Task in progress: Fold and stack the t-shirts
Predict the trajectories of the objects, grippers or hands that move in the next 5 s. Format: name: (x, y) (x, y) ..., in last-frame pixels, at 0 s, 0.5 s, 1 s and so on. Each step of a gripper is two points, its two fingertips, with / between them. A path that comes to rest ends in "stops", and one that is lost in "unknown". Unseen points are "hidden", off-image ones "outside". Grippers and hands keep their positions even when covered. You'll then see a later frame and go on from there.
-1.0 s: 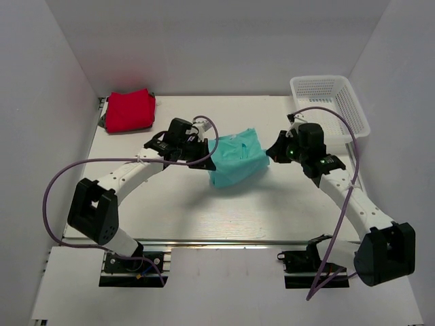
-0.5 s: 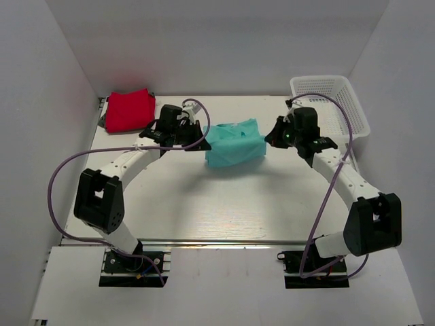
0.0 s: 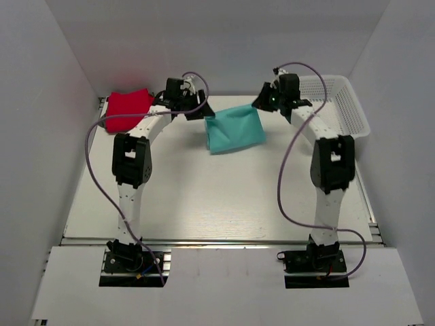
teal t-shirt: (235, 129) (234, 128) (233, 133) (231, 160) (230, 194) (230, 194) (231, 191) (230, 185) (224, 181) (223, 181) (231, 179)
robot's left gripper: (204, 117)/(214, 114) (192, 112)/(207, 108) (223, 137)/(237, 137) (214, 173)/(229, 175) (190, 172)/(210, 173) (194, 182)/(204, 182) (202, 186)/(202, 186) (202, 173)/(202, 173) (178, 166)/(198, 163) (188, 186)/(207, 184) (204, 184)/(208, 184)
robot's right gripper: (253, 104)/(257, 105) (247, 108)/(261, 111) (240, 128)/(253, 132) (235, 169)/(247, 172) (241, 183)/(255, 180) (237, 174)/(249, 173) (243, 171)/(243, 171) (247, 162)/(247, 162) (239, 157)/(249, 158) (245, 159)/(262, 160) (253, 167)/(270, 168)

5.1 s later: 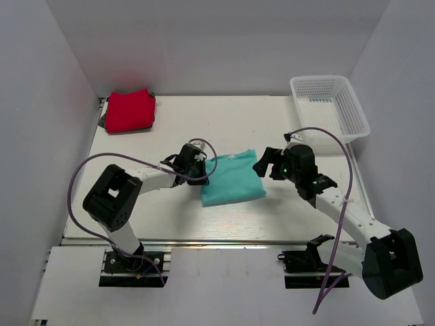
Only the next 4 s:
teal t-shirt: (232, 179) (205, 150) (174, 122) (145, 104) (133, 94) (125, 96) (129, 105) stops
robot's left gripper: (207, 182)/(207, 182) (191, 135)/(191, 135) (158, 111)/(158, 111) (140, 82)/(140, 82) (119, 80)/(119, 80) (109, 85)/(109, 85) (100, 88)/(119, 92) (126, 108)/(148, 105) (182, 165)/(204, 168)
robot's right gripper: (254, 166)/(272, 168) (259, 166)/(278, 169) (262, 164)/(282, 167) (260, 167)/(279, 170) (255, 161)/(274, 164) (252, 157)/(271, 161) (250, 158)/(269, 161) (252, 162)/(270, 165) (258, 178)/(276, 179)

